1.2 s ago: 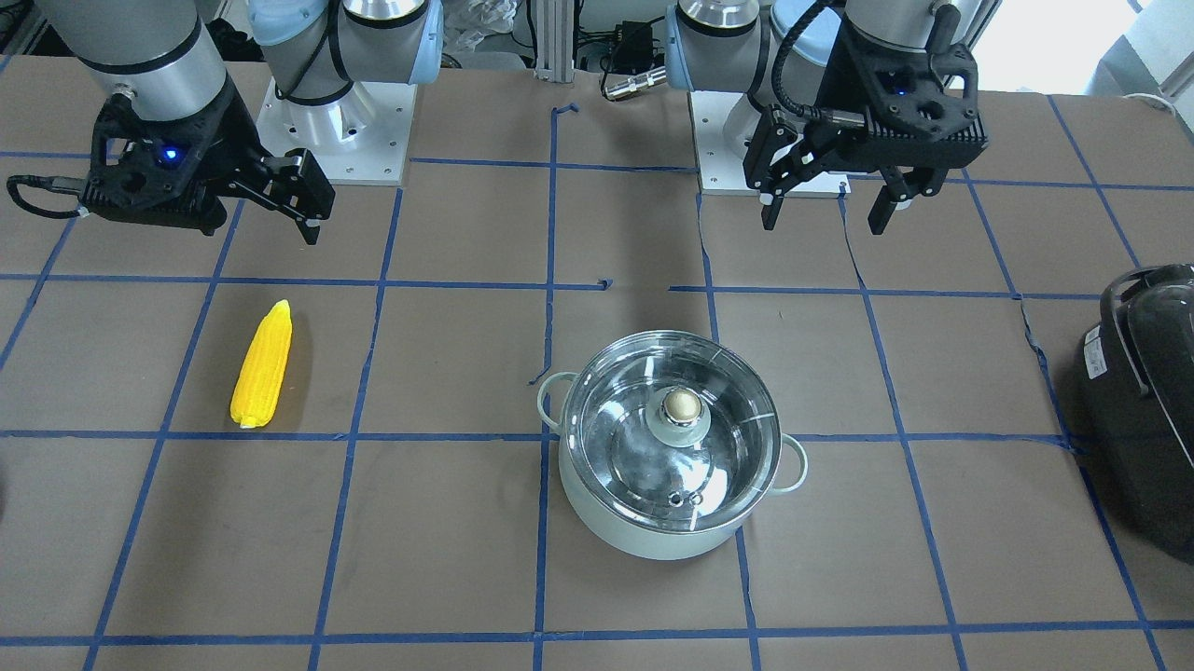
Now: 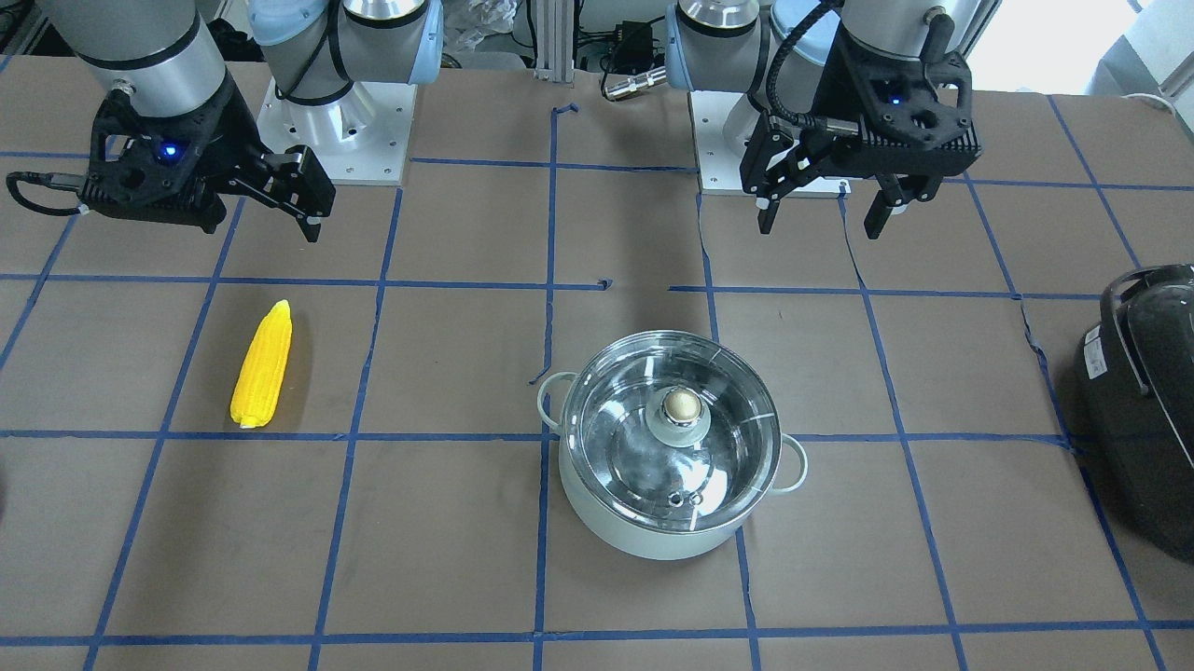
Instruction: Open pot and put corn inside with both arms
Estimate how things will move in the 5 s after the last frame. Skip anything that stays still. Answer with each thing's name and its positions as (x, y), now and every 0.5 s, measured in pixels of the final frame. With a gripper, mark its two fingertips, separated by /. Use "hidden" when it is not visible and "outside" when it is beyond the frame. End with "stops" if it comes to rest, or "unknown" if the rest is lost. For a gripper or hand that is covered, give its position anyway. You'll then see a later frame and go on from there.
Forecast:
glass pot lid with knob: (674, 427) (674, 427) (674, 427) (674, 427) (674, 427) (674, 427) (677, 423) (691, 407) (751, 400) (917, 416) (928, 424)
robot's left gripper: (864, 233)/(767, 228) (864, 234)/(766, 229) (860, 246)/(763, 242) (791, 340)/(698, 339) (721, 413)/(639, 414) (712, 422)/(633, 423) (708, 414)/(639, 415) (696, 414)/(654, 415) (772, 370)/(725, 370) (951, 402)/(909, 402) (981, 436)/(944, 438)
robot's right gripper: (314, 236)/(220, 227) (314, 233)/(220, 225) (314, 232)/(221, 223) (312, 233)/(217, 225) (293, 260)/(198, 250) (241, 304)/(153, 288) (262, 352)/(185, 338) (299, 364)/(228, 359) (296, 377)/(225, 381) (284, 379)/(215, 382) (291, 383)/(228, 385)

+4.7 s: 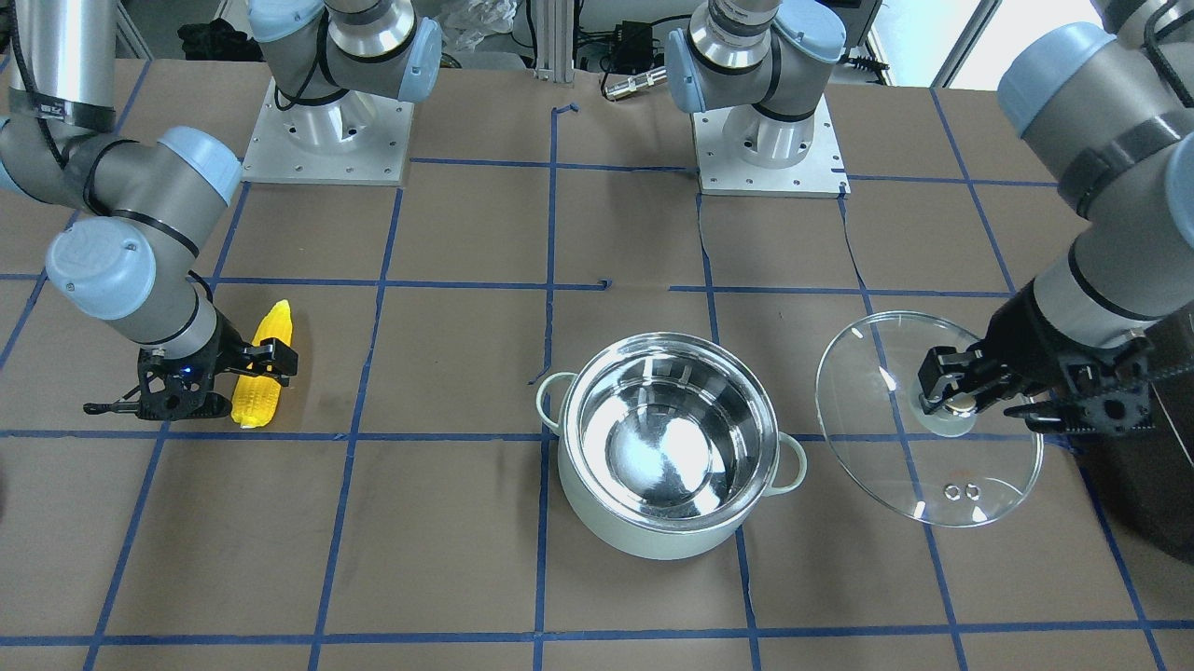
yellow corn cob: (263, 365) (248, 373) (233, 380) (300, 395) (441, 415) (578, 434) (648, 434) (657, 441) (663, 447) stops
glass pot lid with knob: (929, 417) (927, 427) (925, 437) (921, 443) stops
robot's left gripper: (978, 417)/(938, 419) (976, 438)/(940, 439) (958, 438)/(924, 437) (948, 437)/(915, 436) (944, 437)/(911, 436) (940, 438)/(907, 436) (966, 439)/(901, 435) (994, 428)/(917, 418) (1013, 345)/(920, 332) (922, 262)/(826, 253) (852, 250)/(755, 245)
robot's right gripper: (286, 379)/(217, 382) (291, 387)/(230, 388) (258, 404)/(225, 403) (257, 418)/(218, 416) (398, 429)/(365, 424) (598, 454)/(565, 448) (660, 448)/(628, 447) (695, 431)/(627, 438) (677, 410)/(595, 422) (522, 375)/(433, 375) (359, 300)/(263, 298)

